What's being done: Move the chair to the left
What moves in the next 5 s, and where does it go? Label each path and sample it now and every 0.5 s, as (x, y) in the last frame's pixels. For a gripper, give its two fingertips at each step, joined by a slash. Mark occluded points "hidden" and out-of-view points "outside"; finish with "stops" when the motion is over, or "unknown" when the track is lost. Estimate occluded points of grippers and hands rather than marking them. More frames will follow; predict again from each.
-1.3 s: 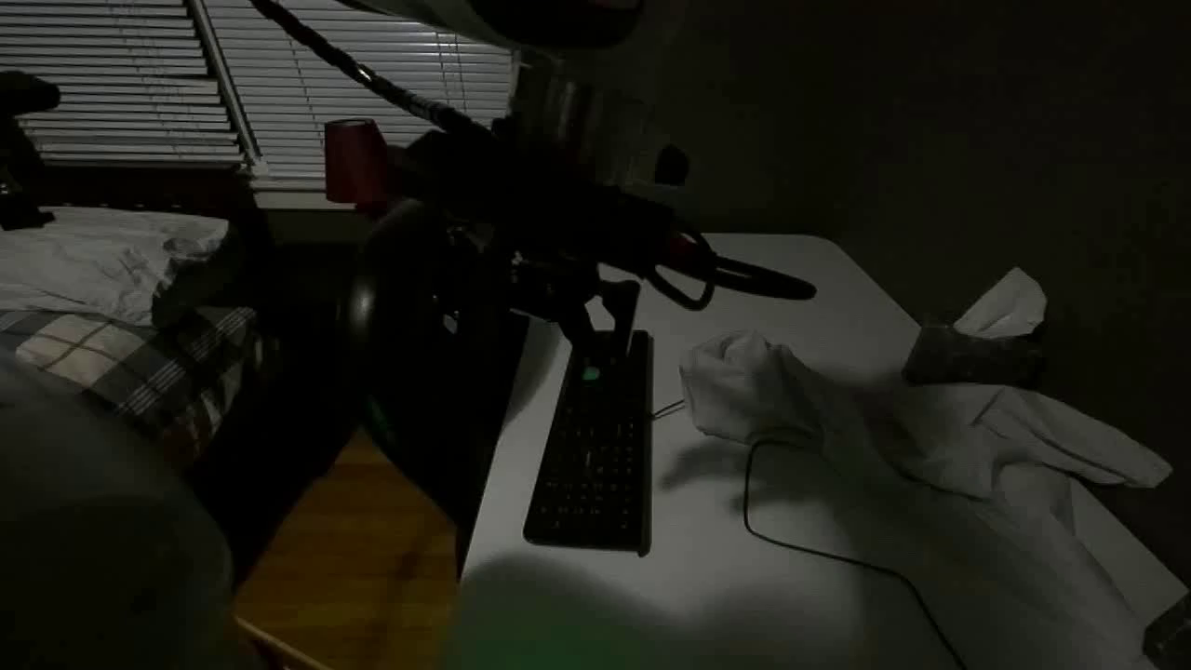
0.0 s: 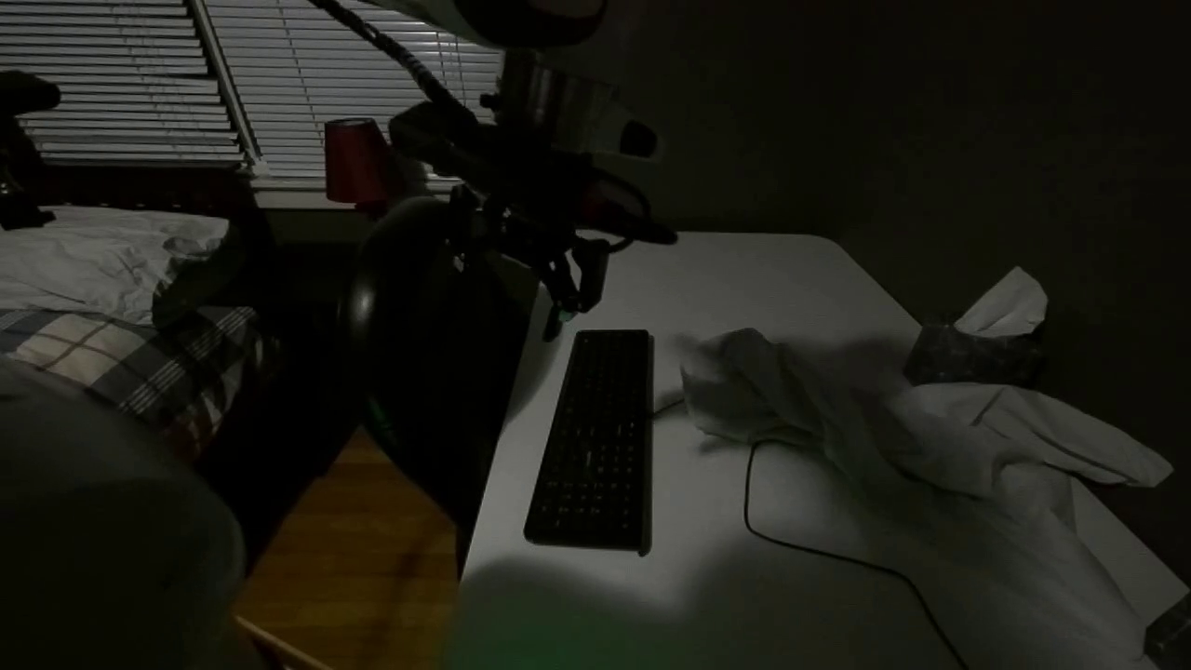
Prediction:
black office chair: (469, 387) (469, 387) (469, 387) (468, 387) (461, 388) (436, 391) (378, 395) (316, 396) (281, 396) (271, 396) (270, 396)
gripper: (550, 339)/(473, 302) (522, 300)/(481, 256) (485, 277)/(473, 234) (447, 281)/(443, 239) (445, 281)/(441, 239) (415, 280)/(413, 237) (346, 276)/(343, 230) (293, 267)/(287, 219) (392, 277)/(373, 238) (456, 248)/(420, 227) (514, 212)/(468, 209)

